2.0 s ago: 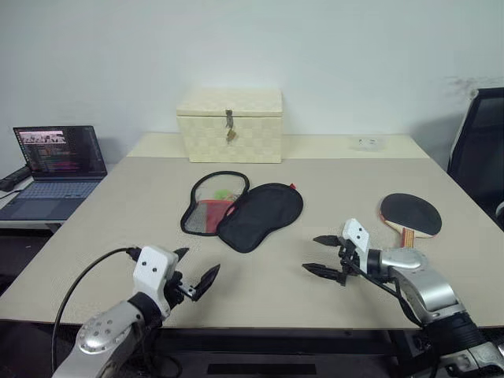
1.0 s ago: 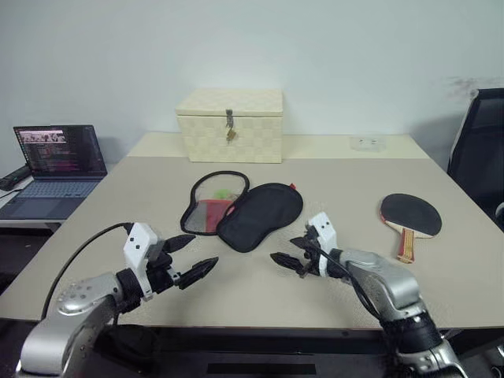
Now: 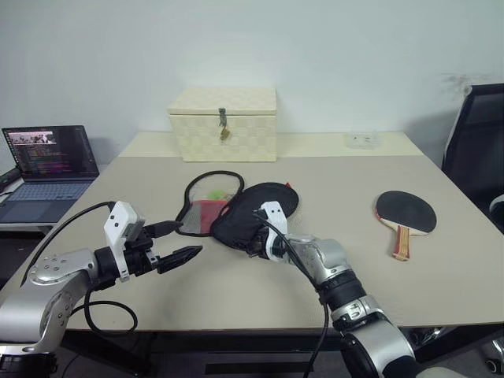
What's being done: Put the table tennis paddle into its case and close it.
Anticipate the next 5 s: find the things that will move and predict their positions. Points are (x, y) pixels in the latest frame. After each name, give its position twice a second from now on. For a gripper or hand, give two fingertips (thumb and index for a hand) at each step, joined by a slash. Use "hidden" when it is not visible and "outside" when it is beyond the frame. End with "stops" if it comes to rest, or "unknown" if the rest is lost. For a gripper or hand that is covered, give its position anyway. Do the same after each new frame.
black table tennis paddle: (406, 218) (406, 218) (407, 218) (408, 218) (410, 219) (410, 219) (410, 219) (406, 217) (402, 216) (385, 208) (336, 209)
black and red paddle case: (235, 209) (244, 214) (255, 220) (266, 226) (276, 229) (282, 232) stops
green ring zipper pull: (217, 195) (222, 196) (228, 198) (234, 199) (243, 201) (247, 202) stops
left gripper: (183, 224)/(202, 247) (187, 223)/(205, 248) (193, 222)/(209, 248) (198, 220)/(213, 248) (206, 221)/(219, 248) (213, 222)/(224, 250) (221, 224)/(231, 252) (226, 220)/(236, 249) (232, 216)/(242, 245) (232, 217)/(241, 247) (228, 218)/(238, 248)
right gripper: (245, 224)/(234, 241) (261, 231)/(254, 243) (284, 238)/(280, 246) (306, 245)/(306, 249) (330, 235)/(322, 246) (352, 221)/(334, 240) (381, 203)/(360, 225) (388, 212)/(373, 226) (396, 221)/(385, 228) (387, 222)/(381, 224) (343, 227)/(336, 228)

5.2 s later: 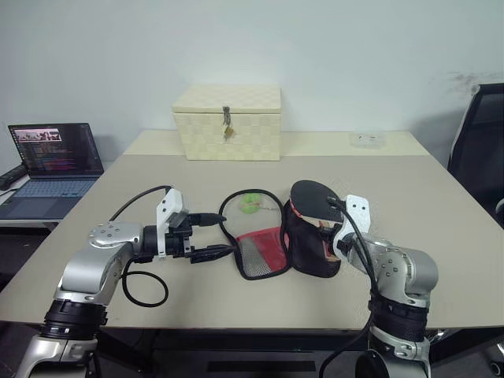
black table tennis paddle: (317, 210) (314, 218) (315, 219) stops
black and red paddle case: (285, 233) (284, 233) (284, 233) (284, 233) (283, 233) (283, 233) (283, 233) (292, 230) (304, 227) (317, 232) (317, 232)
left gripper: (227, 218)/(237, 248) (227, 220)/(237, 249) (228, 220)/(237, 250) (227, 220)/(238, 249) (227, 220)/(238, 249) (219, 229)/(225, 246) (211, 238)/(213, 242) (239, 226)/(240, 229) (277, 207)/(277, 210) (290, 205)/(291, 208) (275, 208)/(276, 210)
right gripper: (325, 228)/(318, 230) (321, 237)/(314, 238) (324, 236)/(311, 240) (328, 230)/(304, 243) (324, 221)/(298, 243) (327, 214)/(307, 236) (330, 207)/(316, 228) (345, 208)/(331, 228) (367, 211)/(351, 228) (381, 211)/(363, 228) (376, 212)/(357, 231)

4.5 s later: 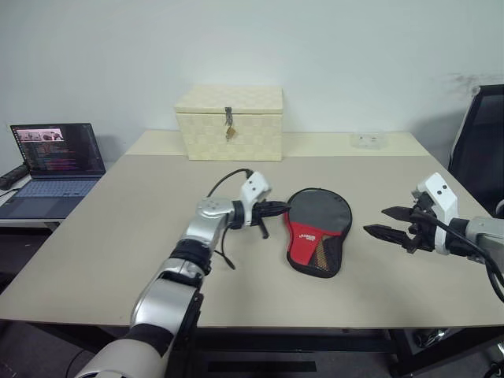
black table tennis paddle: (318, 221) (318, 221) (317, 221) (317, 221) (315, 221) (307, 221) (300, 221) (284, 226) (279, 234) (278, 243) (277, 252)
black and red paddle case: (317, 232) (317, 232) (316, 232) (316, 232) (313, 231) (306, 231) (299, 229) (283, 234) (279, 244) (278, 256) (278, 267)
green ring zipper pull: hidden hidden hidden (254, 203) (252, 203) (245, 205) (239, 206) (233, 206) (234, 208) (237, 212) (240, 215)
left gripper: (290, 205)/(291, 208) (275, 208)/(276, 210) (261, 210)/(261, 213) (249, 214)/(249, 216) (246, 217)/(246, 219) (242, 219)/(243, 221) (239, 224)/(240, 226) (235, 247)/(236, 250) (234, 258)/(234, 260) (233, 264)/(233, 267) (232, 271)/(232, 273)
right gripper: (381, 211)/(363, 228) (376, 212)/(357, 231) (372, 213)/(352, 234) (364, 216)/(342, 239) (346, 220)/(322, 243) (326, 225)/(312, 240) (307, 238)/(305, 242) (290, 245)/(288, 249) (287, 255)/(285, 259) (287, 266)/(286, 270) (288, 276)/(287, 281)

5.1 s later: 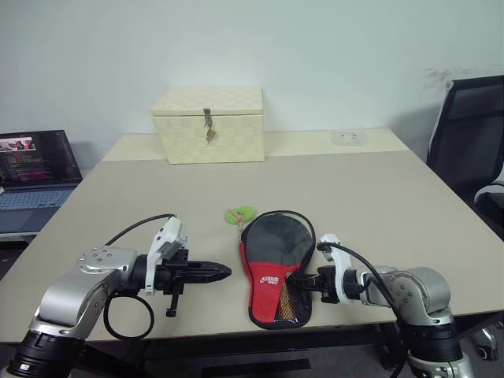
green ring zipper pull: (240, 215) (243, 215) (245, 214) (252, 213) (255, 213) (256, 212) (247, 211) (253, 202) hidden (285, 198) (304, 204)
left gripper: (232, 271)/(232, 273) (232, 268)/(232, 270) (227, 239)/(231, 246) (221, 206)/(240, 221) (235, 210)/(250, 221) (247, 213)/(256, 220) (243, 214)/(246, 217) (247, 205)/(250, 207) (270, 202)/(272, 205) (283, 202)/(285, 204) (299, 208)/(302, 210)
right gripper: (288, 276)/(287, 281) (317, 276)/(296, 293) (290, 225)/(268, 241) (282, 242)/(263, 259) (287, 244)/(266, 261) (288, 244)/(266, 261) (281, 242)/(262, 259) (281, 255)/(261, 273) (280, 271)/(259, 290) stops
human hand: outside outside outside outside outside outside outside outside (18, 129)/(25, 132) (39, 138)/(48, 138) (43, 162)/(55, 161)

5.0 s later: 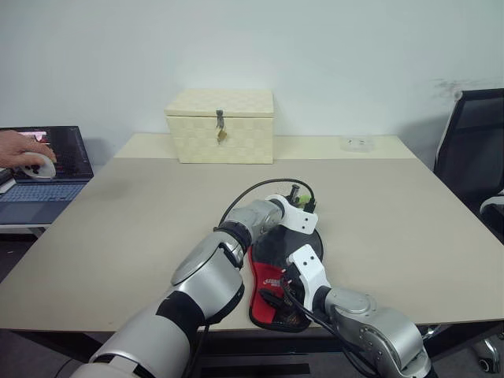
green ring zipper pull: (304, 204) (308, 220) (304, 217) (301, 215) (292, 216) (299, 213) stops
left gripper: (299, 208)/(302, 210) (305, 223)/(307, 225) (303, 221)/(305, 224) (300, 217)/(304, 225) (297, 190)/(309, 217) (254, 211)/(265, 238) (267, 224)/(280, 253) (270, 226)/(281, 255) (273, 228)/(281, 257) (278, 230)/(285, 260) (284, 230)/(292, 261)
right gripper: (280, 274)/(259, 292) (280, 274)/(258, 293) (278, 276)/(258, 295) (275, 274)/(254, 294) (270, 265)/(251, 290) (296, 246)/(279, 266) (332, 218)/(317, 241) (321, 214)/(307, 233) (310, 210)/(298, 225) (302, 207)/(291, 219) (307, 211)/(300, 219)
human hand: (43, 162)/(55, 161) (44, 184)/(62, 183) (32, 187)/(52, 190) outside outside outside outside outside outside outside outside

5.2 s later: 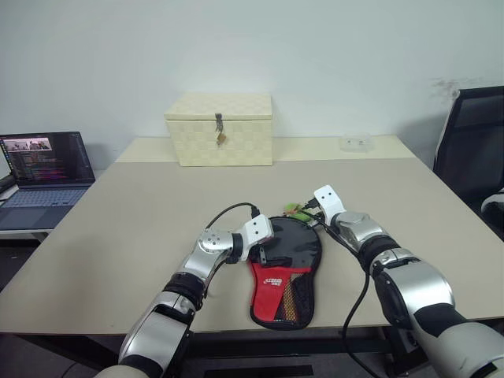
green ring zipper pull: (298, 212) (298, 212) (296, 212) (295, 211) (291, 209) (291, 208) (302, 204) (325, 210) (353, 234) (356, 267) (346, 269)
left gripper: (284, 230)/(292, 261) (284, 230)/(292, 261) (284, 230)/(292, 261) (284, 230)/(292, 261) (283, 230)/(291, 261) (283, 230)/(291, 261) (294, 228)/(302, 258) stops
right gripper: (309, 213)/(305, 218) (316, 210)/(310, 219) (326, 200)/(313, 214) (304, 203)/(294, 213) (291, 209)/(287, 213) (292, 207)/(290, 210) (305, 203)/(303, 206) (331, 211)/(330, 214) (362, 240)/(360, 243) (364, 277)/(362, 281) (354, 279)/(350, 283)

